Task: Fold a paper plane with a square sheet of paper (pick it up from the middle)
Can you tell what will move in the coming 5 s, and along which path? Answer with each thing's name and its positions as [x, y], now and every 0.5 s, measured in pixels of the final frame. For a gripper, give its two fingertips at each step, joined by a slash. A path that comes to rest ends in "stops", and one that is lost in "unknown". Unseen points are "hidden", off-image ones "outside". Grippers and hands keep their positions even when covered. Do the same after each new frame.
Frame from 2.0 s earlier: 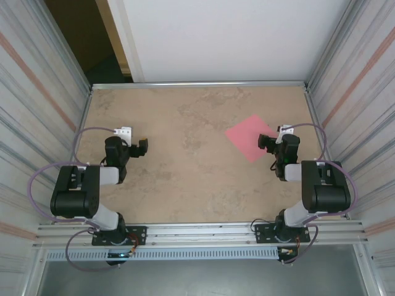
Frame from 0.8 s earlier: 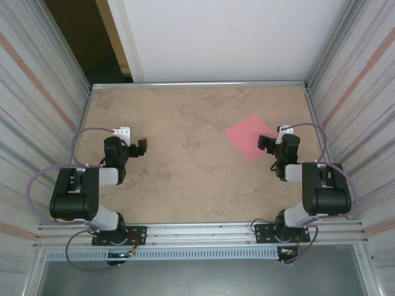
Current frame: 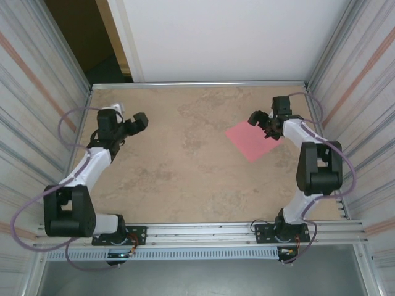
pink paper sheet: [254, 138] [254, 138] [233, 142] [212, 159] [207, 163] [207, 163] [207, 162] [205, 160] [202, 158] [202, 157] [201, 147]
robot's left gripper: [127, 124]/[144, 117] [147, 127]/[161, 120] [155, 129]/[168, 122] [164, 132]/[175, 126] [190, 154]/[203, 151] [194, 160]/[208, 157] [192, 163]/[205, 157] [192, 163]/[206, 156] [193, 162]/[206, 157] [196, 162]/[203, 159] [196, 143]/[199, 142]
robot's right gripper: [252, 121]/[268, 131] [247, 123]/[260, 133] [224, 132]/[238, 137] [205, 155]/[216, 156] [223, 158]/[231, 163] [222, 160]/[228, 164] [219, 158]/[225, 162] [215, 157]/[220, 160] [209, 158]/[213, 161] [209, 157]/[213, 160] [221, 139]/[228, 147]

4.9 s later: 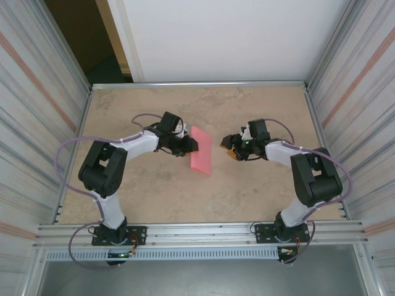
pink paper sheet: [201, 150] [204, 132] [204, 124] [207, 126] [214, 128] [214, 135] [204, 152] [204, 156] stops
robot's left gripper: [195, 152]/[199, 150] [200, 128]/[202, 126] [199, 127]/[201, 125] [197, 128]/[198, 126] [183, 136]/[190, 128] [162, 142]/[172, 130] [171, 151]/[181, 142] [184, 159]/[195, 152] [190, 160]/[200, 156] [195, 159]/[203, 157] [194, 160]/[200, 159]
robot's right gripper: [220, 145]/[227, 152] [215, 127]/[220, 136] [211, 124]/[214, 131] [214, 126]/[215, 128] [218, 126]/[218, 127] [213, 124]/[213, 124] [199, 146]/[199, 146] [208, 156]/[208, 156] [210, 155]/[211, 155] [211, 156]/[211, 156] [217, 149]/[222, 153]

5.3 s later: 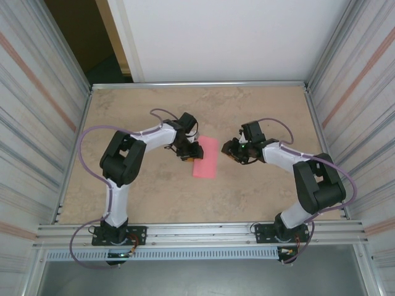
robot's left gripper: [194, 161]/[201, 160] [194, 162]/[202, 162] [194, 162]/[202, 163] [194, 163]/[203, 163] [194, 163]/[203, 163] [193, 164]/[203, 164] [193, 164]/[203, 164] [193, 164]/[203, 164] [193, 164]/[203, 164] [194, 161]/[204, 161] [190, 142]/[197, 140]
robot's right gripper: [223, 151]/[228, 154] [228, 153]/[233, 157] [227, 152]/[233, 156] [227, 153]/[233, 158] [225, 153]/[231, 158] [224, 154]/[230, 159] [219, 156]/[224, 159] [212, 154]/[214, 156] [212, 159]/[213, 159] [210, 159]/[210, 159] [209, 158]/[209, 158]

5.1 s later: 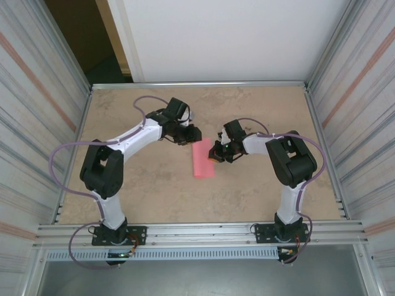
robot's left gripper: [196, 142]/[201, 140] [206, 156]/[206, 156] [206, 163]/[206, 163] [202, 161]/[202, 161] [191, 164]/[191, 164] [201, 154]/[201, 154] [197, 161]/[197, 161] [192, 156]/[192, 156] [199, 155]/[199, 154] [187, 149]/[187, 149] [201, 147]/[202, 147]

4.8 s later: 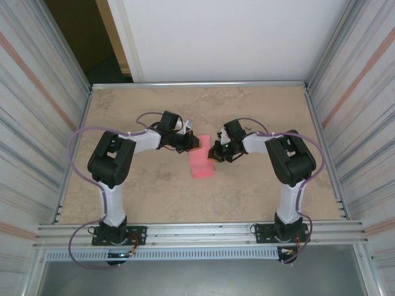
robot's left gripper: [200, 147]/[201, 147] [194, 146]/[194, 146] [190, 139]/[190, 139] [197, 143]/[197, 143] [185, 136]/[186, 136] [195, 158]/[197, 157] [199, 167]/[200, 166] [190, 169]/[191, 168] [199, 168]/[200, 167] [189, 175]/[190, 175] [195, 175]/[196, 175]

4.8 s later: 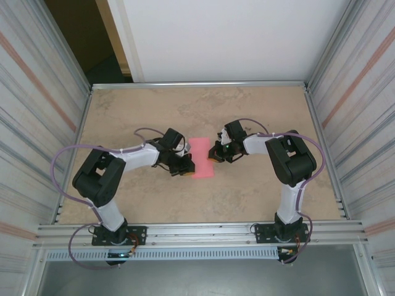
robot's left gripper: [194, 172]/[195, 172] [191, 178]/[191, 178] [190, 162]/[194, 161] [194, 156]/[201, 153] stops
robot's right gripper: [209, 160]/[209, 160] [209, 160]/[209, 160] [206, 151]/[211, 153] [219, 156]/[228, 162] [217, 163]/[225, 168] [214, 169]/[221, 174] [213, 172]/[218, 174] stops

